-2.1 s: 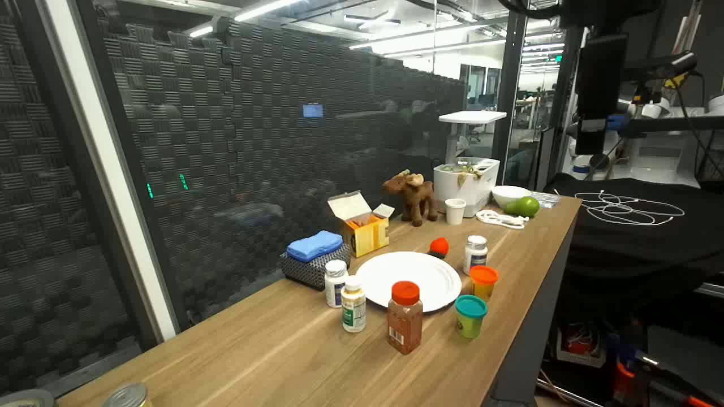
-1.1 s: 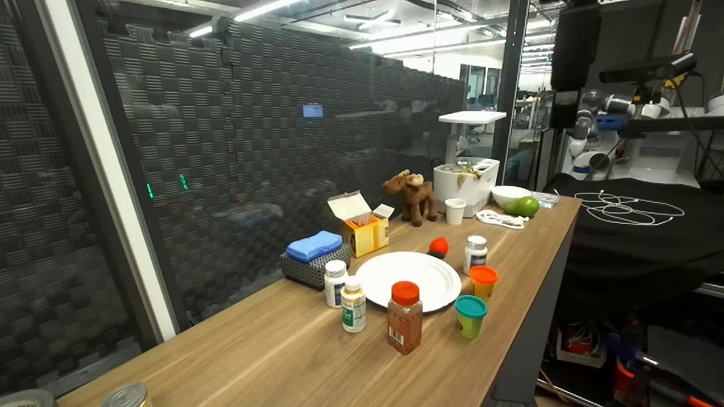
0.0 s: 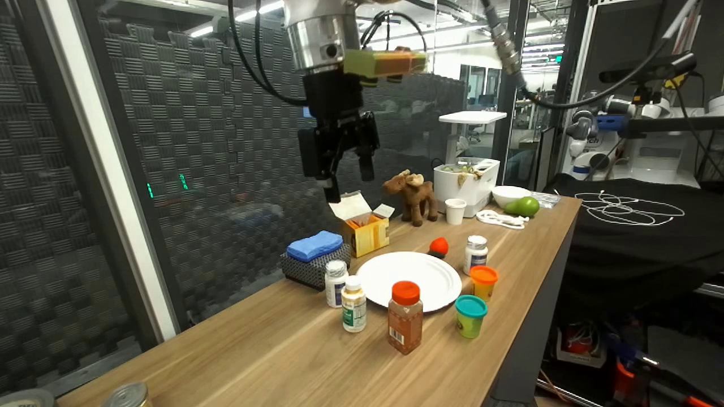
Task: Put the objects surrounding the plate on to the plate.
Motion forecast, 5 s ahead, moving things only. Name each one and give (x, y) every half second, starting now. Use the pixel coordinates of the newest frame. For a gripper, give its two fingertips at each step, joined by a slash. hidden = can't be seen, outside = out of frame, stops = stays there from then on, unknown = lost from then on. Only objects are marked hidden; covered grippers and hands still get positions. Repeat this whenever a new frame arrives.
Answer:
white bottle with purple label: (336, 284) (336, 284) (336, 284) (336, 284) (336, 284) (337, 282) (341, 270) (347, 248) (364, 244) (385, 248) (391, 257)
gripper: (369, 179)/(338, 199) (349, 216)/(319, 237) (350, 241)/(319, 263) (361, 259)/(332, 283) (355, 261)/(327, 285) (353, 264)/(331, 282) (345, 264)/(331, 277) (350, 234)/(335, 244) (382, 235)/(368, 245) (397, 237)/(383, 246) (402, 243)/(389, 252)

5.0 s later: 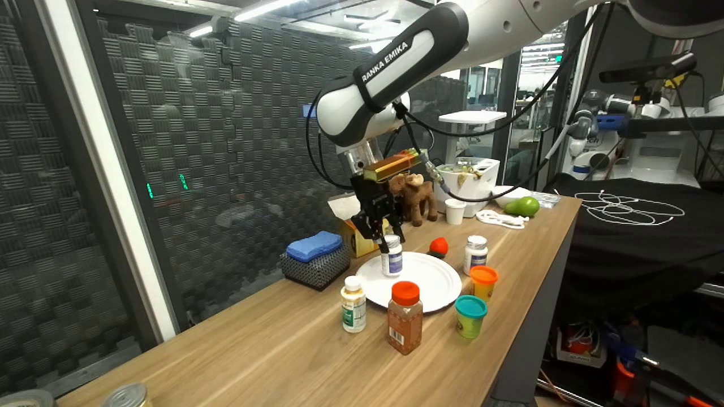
gripper: (402, 243)/(389, 252) (401, 242)/(381, 256) (381, 210)/(350, 225) (364, 205)/(326, 221) (377, 232)/(343, 257) (381, 239)/(350, 266) (377, 246)/(347, 274) (375, 259)/(349, 288) (364, 268)/(347, 289) (355, 281)/(347, 291) (358, 285)/(348, 293)

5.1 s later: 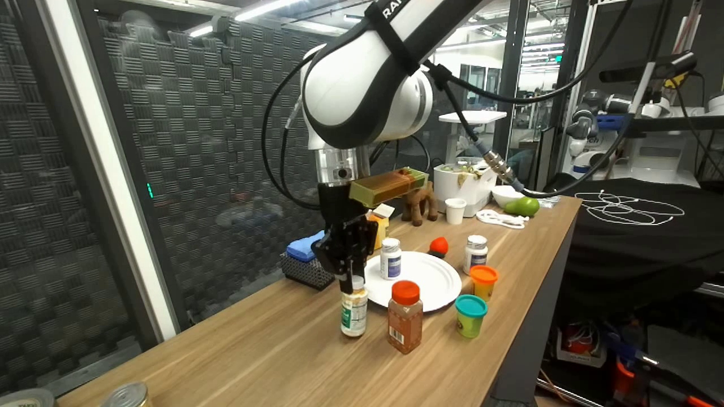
white bottle with green label: (354, 308) (353, 278) (368, 264) (377, 267) (378, 266) (374, 266) (373, 266) (373, 266) (373, 266) (373, 266) hidden
gripper: (359, 284)/(349, 291) (364, 259)/(351, 262) (377, 245)/(363, 246) (385, 248)/(371, 250) (386, 249)/(373, 251) (379, 249)/(366, 251) (387, 249)/(356, 257) (389, 255)/(346, 270) (407, 270)/(364, 295) (420, 267)/(389, 298) (410, 271)/(387, 302)

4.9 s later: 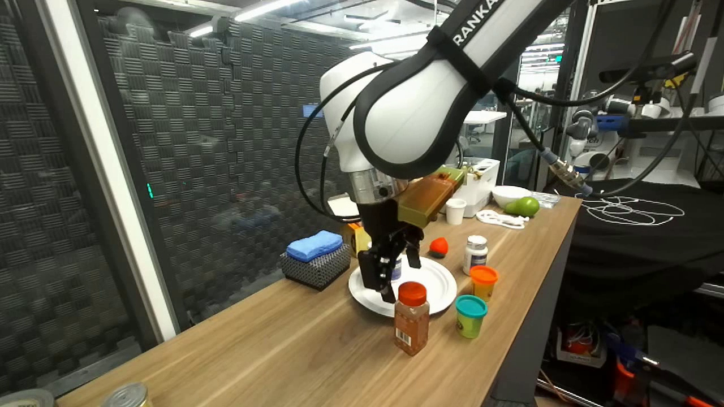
gripper: (415, 267)/(392, 299) (399, 287)/(371, 318) (400, 297)/(361, 325) (398, 262)/(357, 285) (414, 258)/(374, 286) (423, 263)/(384, 292) (422, 262)/(389, 295) (417, 269)/(389, 301) (420, 281)/(392, 314) (423, 294)/(399, 320) (427, 301)/(409, 319)

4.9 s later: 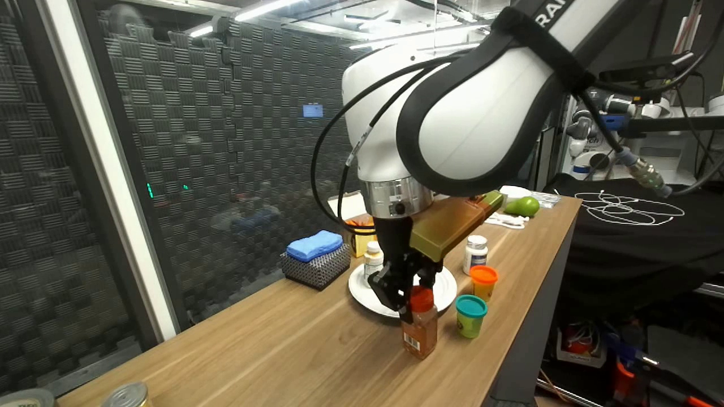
spice jar with red lid: (420, 322) (409, 286) (393, 243) (385, 252) (384, 262) (380, 268) (377, 272) stops
gripper: (426, 301)/(408, 319) (419, 270)/(399, 284) (403, 224)/(382, 233) (394, 237)/(375, 246) (393, 247)/(374, 257) (387, 254)/(369, 264) (386, 258)/(368, 268) (387, 252)/(357, 270) (408, 245)/(370, 261) (454, 264)/(416, 282) (467, 266)/(430, 285)

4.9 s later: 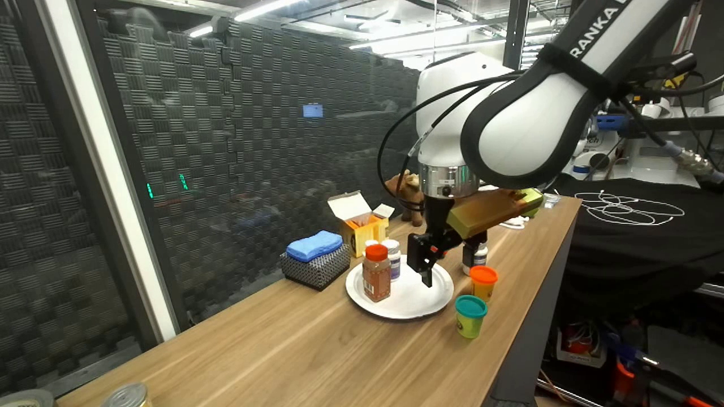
green tub with teal lid: (471, 315) (471, 315) (469, 315) (467, 314) (465, 313) (439, 279) (418, 261) (410, 274) (406, 281) (402, 288) (399, 293)
gripper: (466, 266)/(429, 284) (471, 279)/(436, 302) (476, 297)/(442, 324) (481, 306)/(451, 332) (474, 311)/(456, 324) (457, 276)/(438, 287) (422, 255)/(406, 267) (417, 273)/(405, 287) (408, 284)/(398, 300) (407, 285)/(393, 307) (406, 265)/(383, 291)

